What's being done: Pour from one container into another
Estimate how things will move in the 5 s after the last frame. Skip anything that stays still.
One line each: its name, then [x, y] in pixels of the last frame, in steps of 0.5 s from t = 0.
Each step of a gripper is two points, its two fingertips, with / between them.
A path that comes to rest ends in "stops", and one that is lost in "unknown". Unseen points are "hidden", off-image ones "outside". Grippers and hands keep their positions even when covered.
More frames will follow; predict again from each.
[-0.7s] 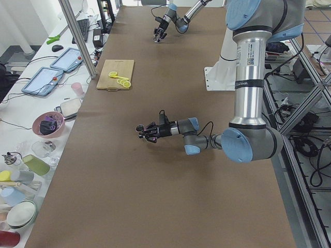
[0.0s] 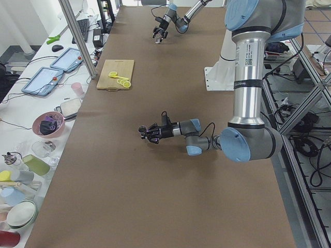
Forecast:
robot's left gripper: [141, 138]/[141, 135] [142, 137]/[142, 135] [142, 137]/[142, 134] [142, 137]/[142, 134] [142, 136]/[142, 133] [142, 136]/[142, 133] [142, 136]/[143, 132] [143, 134]/[143, 128] [143, 124]/[145, 114] [137, 118]/[142, 107] [127, 114]/[134, 104]
robot's right gripper: [160, 43]/[153, 39] [161, 42]/[154, 39] [164, 37]/[158, 34] [166, 29]/[160, 27] [170, 25]/[165, 23] [171, 23]/[168, 20] [167, 18]/[167, 15] [169, 11]/[169, 7] [170, 9]/[169, 6] stops

